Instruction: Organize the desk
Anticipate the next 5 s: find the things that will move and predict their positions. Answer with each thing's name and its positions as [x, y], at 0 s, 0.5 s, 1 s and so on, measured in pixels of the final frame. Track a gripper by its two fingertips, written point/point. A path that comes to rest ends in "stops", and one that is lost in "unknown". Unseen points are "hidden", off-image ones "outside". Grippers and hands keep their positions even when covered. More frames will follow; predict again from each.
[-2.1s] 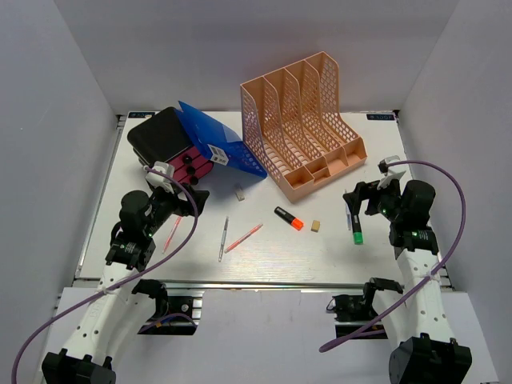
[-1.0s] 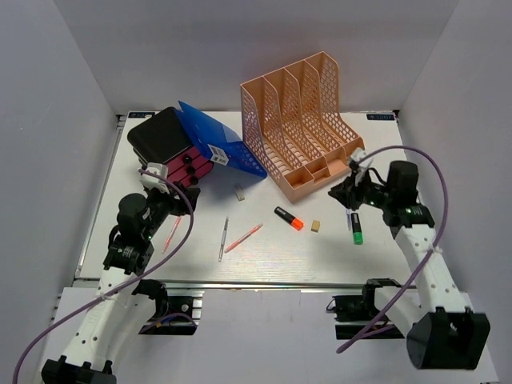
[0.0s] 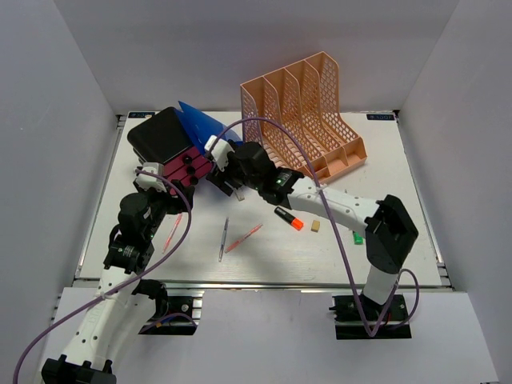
blue plastic folder: [218, 141] [218, 141] [215, 135] [217, 102] [278, 81] [307, 84] [290, 97] [284, 98] [282, 100] [284, 103] [281, 94]
robot's left gripper: [169, 185]/[193, 186] [169, 185]/[193, 187] [169, 185]/[193, 187] [171, 185]/[194, 187] [172, 185]/[195, 188] [173, 185]/[196, 188] [173, 185]/[196, 188] [175, 185]/[197, 188] [181, 185]/[203, 190] [183, 186]/[205, 191] [186, 185]/[207, 191]
robot's right gripper: [216, 179]/[228, 159] [213, 167]/[225, 150] [217, 149]/[220, 144] [222, 93]/[227, 89] [290, 54]/[296, 51] [315, 40]/[321, 38] [292, 59]/[296, 57] [287, 57]/[291, 55] [286, 63]/[290, 61] [289, 76]/[293, 73] [292, 55]/[296, 53]

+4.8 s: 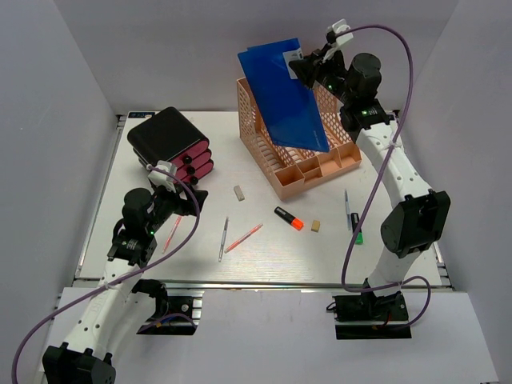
blue plastic folder: [282, 96] [276, 90] [272, 85] [272, 91] [271, 96] [269, 105] [267, 111] [269, 110] stops
robot's left gripper: [186, 185]/[207, 191] [188, 185]/[208, 192] [189, 185]/[209, 192] [190, 186]/[210, 193] [191, 187]/[211, 193] [192, 188]/[212, 194] [193, 187]/[212, 194] stops
robot's right gripper: [291, 61]/[295, 59] [287, 61]/[291, 58] [284, 55]/[288, 52] [280, 60]/[284, 57] [284, 70]/[289, 68] [279, 87]/[283, 85] [274, 86]/[284, 80] [277, 109]/[299, 93] [290, 91]/[314, 65] [294, 79]/[316, 59] [295, 116]/[314, 106]

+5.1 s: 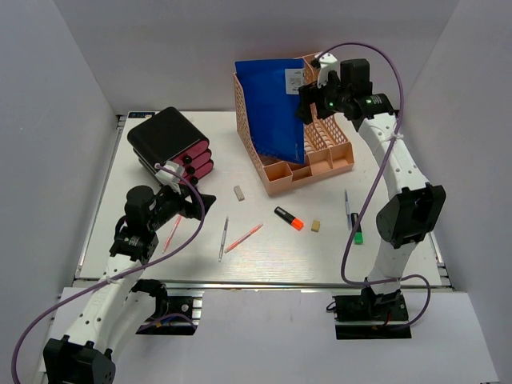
blue plastic folder: [273, 108] [273, 108] [273, 108] [273, 109] [273, 102] [270, 106] [267, 105] [265, 97] [260, 95] [258, 96] [257, 98]
robot's right gripper: [295, 115]/[315, 105] [288, 120]/[303, 111] [289, 120]/[294, 116] [290, 121]/[292, 120] [290, 112]/[293, 111] [283, 120]/[286, 119] [281, 117]/[283, 116] [277, 111]/[280, 110] [272, 108]/[275, 107] [271, 108]/[274, 107] [267, 113]/[270, 112]

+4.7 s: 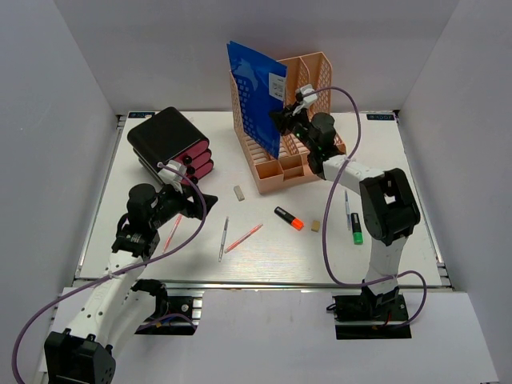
blue plastic folder: [258, 98] [256, 98] [255, 97] [255, 96] [255, 95] [253, 92] [252, 91] [253, 102] [253, 107] stops
robot's left gripper: [199, 189]/[217, 197] [199, 188]/[217, 197] [199, 189]/[217, 197] [199, 189]/[217, 197] [199, 189]/[217, 197] [199, 189]/[217, 198] [199, 190]/[217, 198] [199, 190]/[217, 198] [200, 190]/[218, 198] [205, 193]/[205, 193] [191, 187]/[205, 183]
robot's right gripper: [269, 112]/[271, 110] [266, 113]/[269, 112] [265, 110]/[267, 109] [264, 111]/[267, 110] [265, 110]/[268, 109] [262, 107]/[265, 106] [261, 107]/[264, 106] [260, 113]/[265, 111] [263, 118]/[279, 111] [276, 95]/[276, 95] [288, 197]/[295, 186]

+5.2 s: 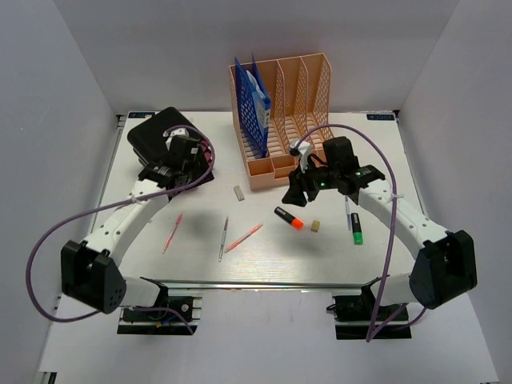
pink drawer with black knob: [178, 143] hidden hidden hidden hidden [190, 161] stops
robot's left gripper: [189, 182]/[208, 175] [178, 170]/[201, 162] [182, 169]/[196, 164] [182, 168]/[194, 163] [184, 167]/[192, 163] [201, 180]/[208, 177] [204, 187]/[220, 180] [223, 204]/[228, 205] [214, 229]/[229, 231] [218, 233]/[228, 235] [219, 228]/[221, 229]
robot's right gripper: [282, 200]/[288, 191] [283, 212]/[290, 201] [289, 208]/[296, 196] [291, 209]/[298, 197] [292, 209]/[299, 196] [293, 208]/[300, 195] [295, 207]/[302, 195] [300, 201]/[301, 200] [302, 202]/[306, 196] stops

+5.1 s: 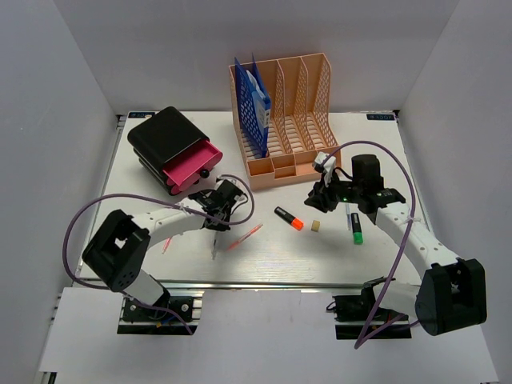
grey pen: [217, 237] [217, 186] hidden hidden hidden [197, 162] stops
robot's left gripper: [218, 225]/[220, 225] [217, 159]/[220, 159] [203, 153]/[205, 154] [192, 143]/[200, 150] [187, 140]/[189, 141] [166, 211]/[192, 209] [163, 244]/[178, 222] [167, 259]/[167, 235] [172, 234]/[170, 211] [172, 242]/[167, 221] [171, 241]/[166, 222]
robot's right gripper: [304, 201]/[308, 195] [305, 201]/[309, 194] [305, 200]/[309, 194] [307, 199]/[310, 192] [308, 198]/[312, 191] [308, 199]/[312, 192] [309, 198]/[312, 190] [308, 198]/[312, 191] [312, 195]/[316, 188] stops

